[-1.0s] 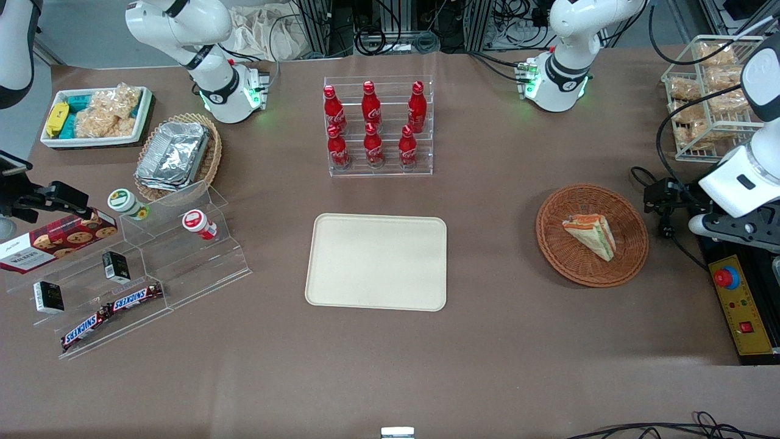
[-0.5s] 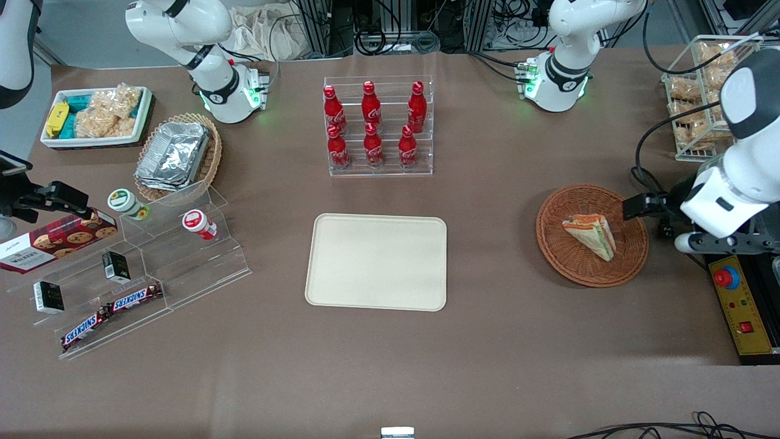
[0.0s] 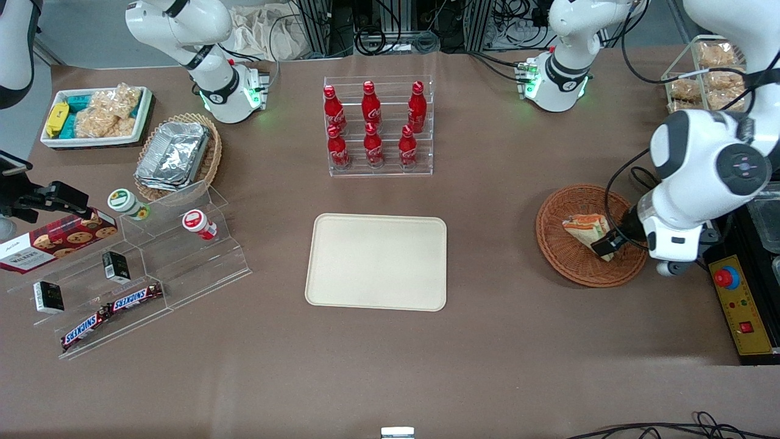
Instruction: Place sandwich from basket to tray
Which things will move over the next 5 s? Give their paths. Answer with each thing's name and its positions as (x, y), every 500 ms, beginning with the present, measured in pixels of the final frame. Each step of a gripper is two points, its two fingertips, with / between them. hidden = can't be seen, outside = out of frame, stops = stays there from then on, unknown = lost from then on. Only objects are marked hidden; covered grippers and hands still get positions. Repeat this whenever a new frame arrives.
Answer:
triangular sandwich: (591, 234) (591, 234) (591, 234) (592, 235) (597, 235) (584, 231) (511, 247) (438, 263) (422, 268) stops
gripper: (601, 254)/(627, 231) (601, 243)/(622, 217) (594, 249)/(611, 224) (596, 246)/(603, 233) (604, 243)/(609, 236) (590, 228)/(596, 225) (484, 236)/(491, 237) (421, 260)/(426, 260) (414, 270)/(431, 270) (459, 264)/(498, 262) (585, 229)/(632, 228)

